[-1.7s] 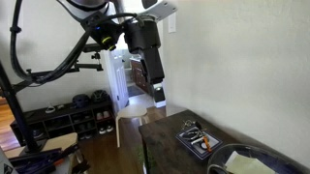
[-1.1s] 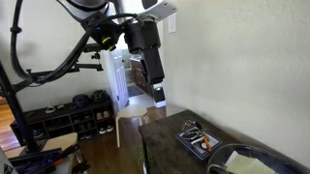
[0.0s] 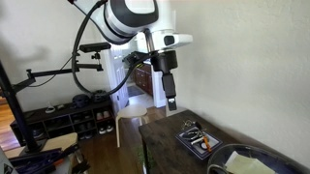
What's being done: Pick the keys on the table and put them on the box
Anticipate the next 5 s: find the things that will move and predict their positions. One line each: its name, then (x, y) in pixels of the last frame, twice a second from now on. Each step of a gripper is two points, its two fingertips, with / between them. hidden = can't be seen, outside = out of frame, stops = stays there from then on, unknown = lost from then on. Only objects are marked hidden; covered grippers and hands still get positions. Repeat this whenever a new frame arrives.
gripper: (174, 109)/(172, 101) (179, 110)/(178, 101) (180, 110)/(179, 101) (177, 111)/(179, 103) (178, 114)/(184, 105) (178, 114)/(184, 105) (178, 115)/(184, 106) (175, 118)/(184, 109) (177, 121)/(186, 113) (179, 125)/(188, 118) (182, 127)/(186, 123)

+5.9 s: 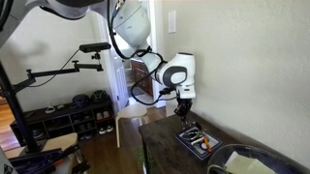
small bunch of metal keys: (185, 124) (185, 124) (186, 124) (186, 124) (186, 124) (186, 124) (186, 124) (186, 122) (186, 121) (186, 111) (189, 105)
gripper: (184, 121)/(184, 120) (186, 112)/(186, 111) (181, 114)/(187, 110) (179, 120)/(188, 112) (179, 126)/(188, 119) (182, 126)/(187, 121) (185, 124)/(185, 123) (185, 123)/(185, 123) (185, 118)/(185, 118) (187, 110)/(188, 110) (189, 103)/(189, 103)

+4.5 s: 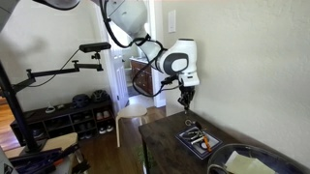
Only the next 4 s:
small bunch of metal keys: (186, 111) (189, 104) (192, 104) (193, 107) (192, 115) (194, 123) (197, 127) (200, 129) (200, 130)
gripper: (187, 110)/(188, 109) (189, 103)/(190, 102) (193, 101)/(193, 100) (194, 104)/(195, 104) (192, 115)/(193, 115) (193, 122)/(194, 121) (198, 128)/(199, 127) (200, 129)/(203, 127) (194, 126)/(203, 119)

